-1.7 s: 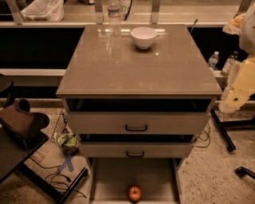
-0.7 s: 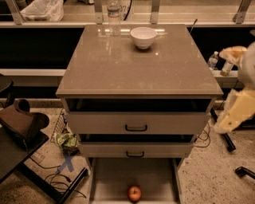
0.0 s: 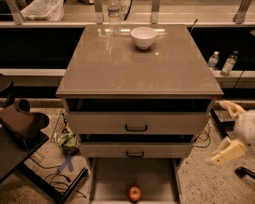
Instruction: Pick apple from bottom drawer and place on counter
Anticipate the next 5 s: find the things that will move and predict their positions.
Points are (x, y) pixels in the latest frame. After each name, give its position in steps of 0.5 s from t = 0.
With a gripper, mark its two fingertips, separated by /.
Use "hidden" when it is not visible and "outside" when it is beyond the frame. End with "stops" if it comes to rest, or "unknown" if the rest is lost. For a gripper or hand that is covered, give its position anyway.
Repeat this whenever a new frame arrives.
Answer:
robot gripper with cream fingers: (208, 162)/(220, 103) (205, 169)/(217, 112) (202, 177)/(215, 122) (195, 187)/(208, 136) (180, 202)/(193, 157) (176, 202)/(184, 166) (172, 202)/(176, 174) (155, 202)/(157, 172) (141, 202)/(141, 172) (136, 202)/(135, 172) (133, 202)/(133, 175)

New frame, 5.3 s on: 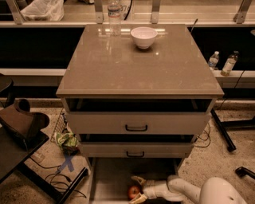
red apple: (135, 193) (133, 193) (133, 192) (139, 191) (154, 188) (177, 183) (196, 174) (210, 165) (214, 163) (221, 144) (235, 122)
robot gripper with cream fingers: (130, 202)/(132, 177) (128, 200)/(129, 182) (127, 200)/(129, 184) (133, 199)/(134, 183) (147, 196)/(149, 179) (170, 189)/(171, 172) (190, 180)/(189, 163) (203, 171)/(204, 154) (207, 168)/(208, 151) (213, 148)/(216, 132) (224, 124)/(229, 110)

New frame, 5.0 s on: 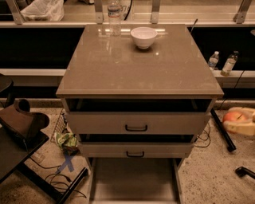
red apple: (235, 122) (248, 108) (253, 90) (251, 75) (240, 65) (218, 58) (188, 54) (177, 59) (165, 64) (157, 68) (157, 68)
robot gripper with cream fingers: (224, 124)/(229, 110) (237, 109)/(244, 96) (247, 92)/(253, 80) (238, 76)/(247, 62) (228, 67)/(235, 52) (204, 59)/(213, 47) (177, 54)/(186, 43) (166, 59)/(174, 48) (154, 65)/(163, 53) (147, 68)/(155, 57) (146, 68)/(155, 57)

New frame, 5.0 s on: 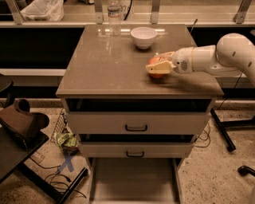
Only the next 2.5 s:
robot gripper with cream fingers: (146, 68)/(155, 57) (144, 73)/(158, 56) (145, 77)/(163, 54) (162, 60)/(182, 34) (180, 43)/(201, 13) (191, 32)/(213, 0)

